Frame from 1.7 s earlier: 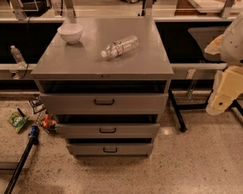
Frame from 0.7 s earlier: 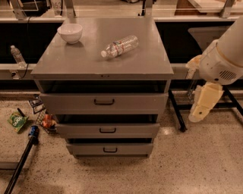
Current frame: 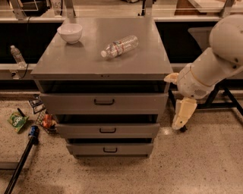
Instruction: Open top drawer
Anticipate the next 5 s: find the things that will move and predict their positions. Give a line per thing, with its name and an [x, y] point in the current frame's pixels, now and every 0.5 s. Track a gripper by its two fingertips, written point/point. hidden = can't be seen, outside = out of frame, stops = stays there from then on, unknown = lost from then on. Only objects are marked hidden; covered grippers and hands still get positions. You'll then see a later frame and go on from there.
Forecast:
gray drawer with black handle: [104, 95] [104, 95] [104, 95] [104, 95] [104, 95] [104, 95] [104, 95] [104, 95] [104, 97] [104, 101] [104, 102]
robot gripper: [164, 80]/[174, 128] [164, 80]/[174, 128] [158, 86]/[167, 131] [149, 93]/[157, 134] [143, 91]/[150, 131] [140, 90]/[148, 128] [138, 89]/[146, 125] [137, 92]/[140, 117] [137, 96]/[137, 110] [136, 104]/[137, 112] [136, 104]/[137, 112]

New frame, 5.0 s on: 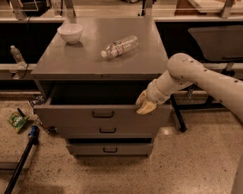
gray drawer with black handle: [104, 102] [103, 103] [103, 105] [103, 107] [103, 108] [103, 108] [103, 108] [103, 108] [103, 108] [103, 109] [103, 111]
robot gripper: [136, 104]/[137, 112] [137, 108]/[138, 115] [137, 111]/[139, 118] [138, 114]/[140, 121] [140, 112]/[142, 117] [143, 107]/[143, 110] [141, 105]/[142, 108] [139, 104]/[140, 107] [134, 108]/[135, 111] [130, 113]/[132, 117] [128, 118]/[129, 122]

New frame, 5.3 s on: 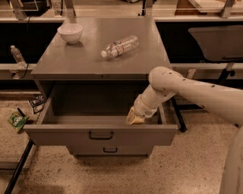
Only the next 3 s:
gray drawer with black handle: [103, 113] [102, 116] [101, 121] [101, 126] stops
robot gripper: [126, 122]/[128, 125] [128, 129]/[130, 133] [131, 138]/[133, 141] [133, 140]/[135, 143] [139, 130]/[141, 133] [144, 110]/[146, 114] [148, 91]/[150, 95]

